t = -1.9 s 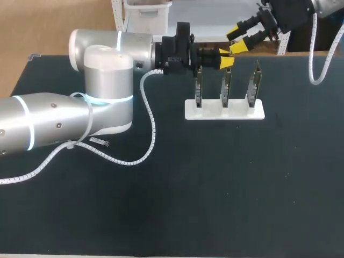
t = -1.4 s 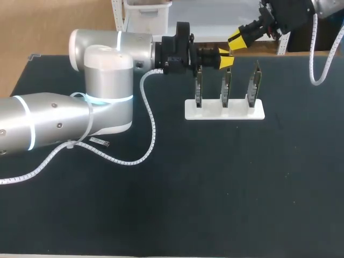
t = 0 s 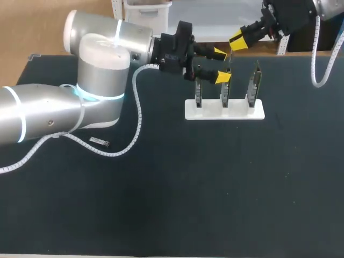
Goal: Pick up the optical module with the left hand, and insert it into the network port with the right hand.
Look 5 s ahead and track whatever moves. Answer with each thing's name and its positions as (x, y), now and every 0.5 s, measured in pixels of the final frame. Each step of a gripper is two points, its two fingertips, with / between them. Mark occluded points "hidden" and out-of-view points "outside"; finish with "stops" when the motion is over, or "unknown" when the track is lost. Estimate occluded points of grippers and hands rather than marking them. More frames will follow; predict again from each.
small silver optical module: (232, 53) (232, 53) (232, 53) (232, 53) (232, 54) (232, 54) (231, 55) (231, 56) (230, 59) (229, 61) (228, 62)
robot's left gripper: (225, 58)/(229, 77) (222, 62)/(226, 81) (222, 62)/(225, 82) (222, 63)/(225, 83) (222, 64)/(225, 84) stops
robot's right gripper: (231, 46)/(230, 43) (231, 46)/(230, 43) (231, 46)/(230, 44) (231, 46)/(231, 44) (232, 46)/(231, 44) (232, 47)/(231, 44) (232, 47)/(231, 44) (232, 47)/(231, 44) (230, 51)/(229, 48) (228, 54)/(227, 51) (228, 55)/(227, 53)

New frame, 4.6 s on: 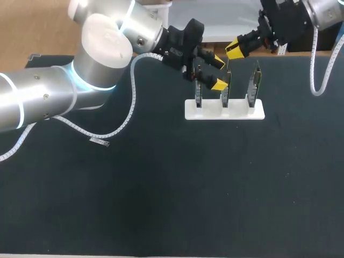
robot's right gripper: (228, 55)/(227, 52) (228, 55)/(227, 53) (228, 55)/(227, 52) (228, 56)/(227, 53) (227, 58)/(227, 55) (227, 60)/(226, 53) (232, 60)/(228, 43) (234, 53)/(231, 43) (230, 48)/(230, 48) (228, 50)/(228, 49) (228, 53)/(228, 53)

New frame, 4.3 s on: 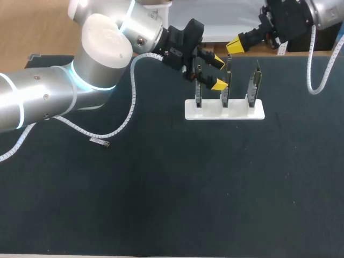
small silver optical module: (228, 63) (228, 66) (228, 69) (228, 71) stops
robot's right gripper: (228, 49)/(228, 49) (228, 52)/(227, 52) (227, 57)/(227, 57) (227, 62)/(227, 62) (227, 64)/(227, 64) (227, 64)/(227, 63) (236, 50)/(236, 50) (262, 50)/(262, 50) (271, 58)/(271, 58) (269, 61)/(269, 61) (267, 62)/(267, 62)

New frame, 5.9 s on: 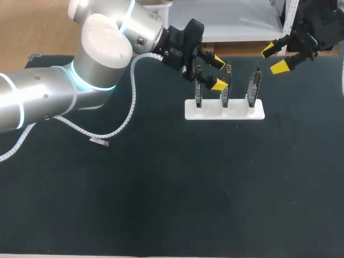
robot's left gripper: (223, 67)/(224, 86) (223, 67)/(224, 86) (220, 60)/(222, 81) (208, 35)/(210, 59) (171, 34)/(173, 60) (115, 59)/(112, 86) (96, 83)/(88, 110) (88, 105)/(77, 131) (93, 122)/(82, 148) (99, 127)/(88, 151) (100, 131)/(89, 154)

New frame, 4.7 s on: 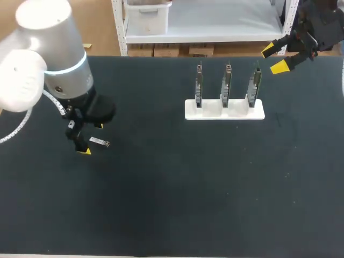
small silver optical module: (99, 142) (99, 142) (100, 142) (100, 142) (101, 130) (104, 91) (126, 46) (162, 9) (197, 4) (232, 6) (249, 20)
robot's left gripper: (99, 129)/(88, 153) (100, 132)/(89, 156) (98, 135)/(89, 155) (95, 142)/(94, 146) (95, 136)/(94, 139) (97, 93)/(98, 96) (115, 39)/(117, 43) (159, 6)/(161, 9) (204, 8)/(205, 11) (232, 15)/(232, 19) (249, 29)/(250, 32)

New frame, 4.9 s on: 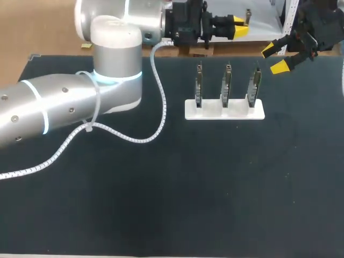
small silver optical module: (247, 18) (258, 29) (262, 44) (263, 46) (263, 48) (263, 51) stops
robot's left gripper: (247, 26)/(247, 30) (257, 37)/(258, 41) (262, 51)/(263, 54) (262, 54)/(263, 57) (263, 57)/(264, 60) stops

